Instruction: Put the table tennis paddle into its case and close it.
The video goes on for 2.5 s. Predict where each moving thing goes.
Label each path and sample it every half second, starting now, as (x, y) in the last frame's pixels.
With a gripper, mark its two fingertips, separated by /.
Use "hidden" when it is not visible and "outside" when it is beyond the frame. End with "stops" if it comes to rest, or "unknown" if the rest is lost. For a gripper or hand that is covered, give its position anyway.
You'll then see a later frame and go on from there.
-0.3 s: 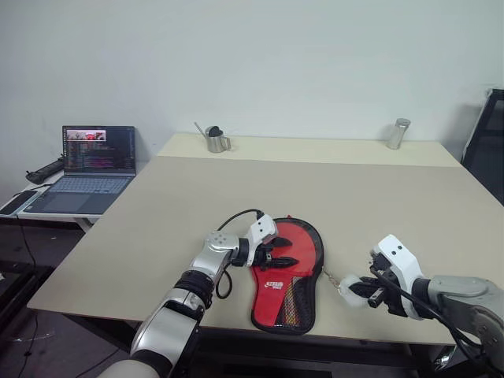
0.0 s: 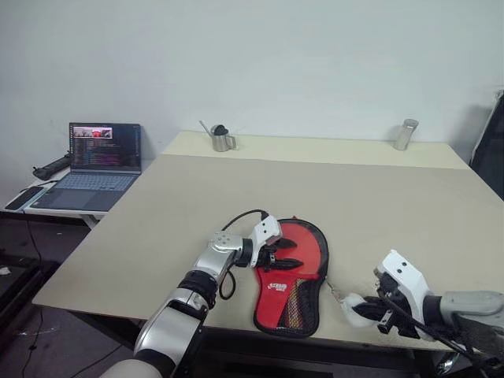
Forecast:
white ball-shaped zipper pull: (357, 309) (348, 356) (339, 375) (330, 371) (322, 368) (331, 357)
right gripper: (360, 298)/(351, 308) (357, 354)/(348, 358) outside outside (337, 243)/(324, 269) (335, 229)/(322, 254)

